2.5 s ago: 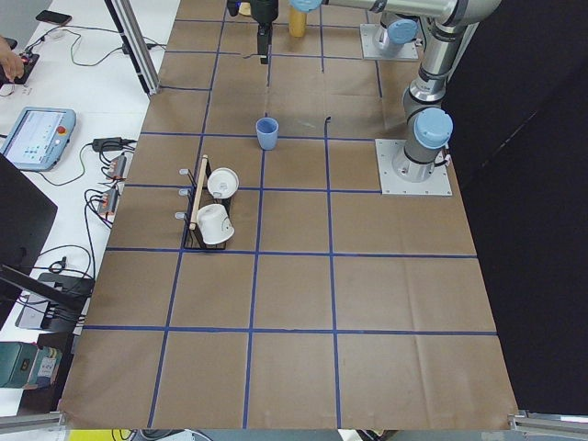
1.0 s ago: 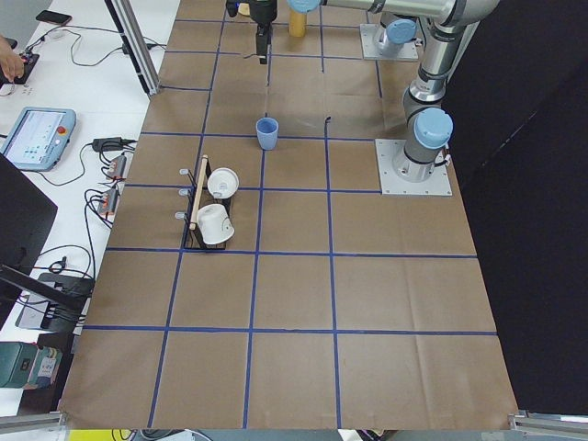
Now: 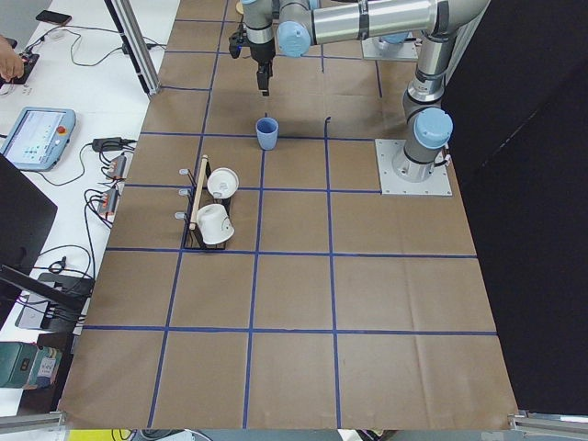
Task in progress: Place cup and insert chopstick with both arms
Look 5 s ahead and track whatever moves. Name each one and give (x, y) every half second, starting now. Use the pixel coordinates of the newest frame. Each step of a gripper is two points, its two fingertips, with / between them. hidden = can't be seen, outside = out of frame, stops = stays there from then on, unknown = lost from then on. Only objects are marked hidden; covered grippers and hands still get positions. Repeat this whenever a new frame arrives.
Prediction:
light blue cup: (266, 133) (266, 133) (266, 133) (266, 133) (266, 134) (266, 135) (267, 125) (266, 106) (265, 86) (265, 79) (265, 80)
robot's left gripper: (267, 94)/(271, 76) (266, 120)/(269, 101) (270, 136)/(272, 117) (269, 145)/(271, 126) (263, 149)/(266, 132) (265, 145)/(266, 143) (267, 135)/(267, 134) (271, 101)/(271, 100) (266, 84)/(266, 83) (267, 87)/(267, 85) (266, 91)/(267, 79)

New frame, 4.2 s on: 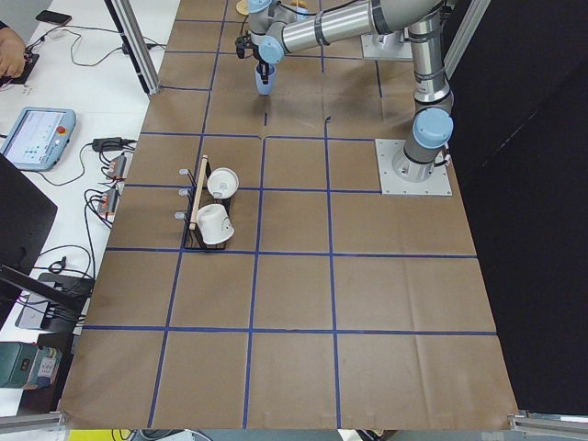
robot's left gripper: (267, 85)/(267, 84) (268, 90)/(268, 85) (264, 88)/(265, 73) (263, 71)/(265, 55) (270, 69)/(273, 51) (275, 71)/(277, 53) (269, 67)/(271, 50) stops

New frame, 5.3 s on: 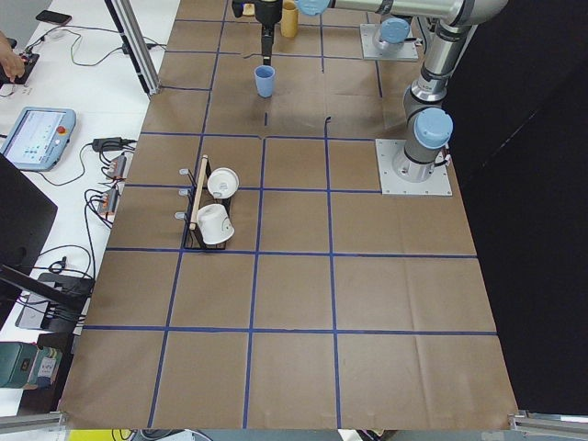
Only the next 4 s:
robot's right gripper: outside (268, 3)/(267, 2) (269, 14)/(269, 13) (270, 25)/(269, 24) (267, 35)/(266, 34) (259, 34)/(257, 29) (257, 14)/(257, 4) outside outside

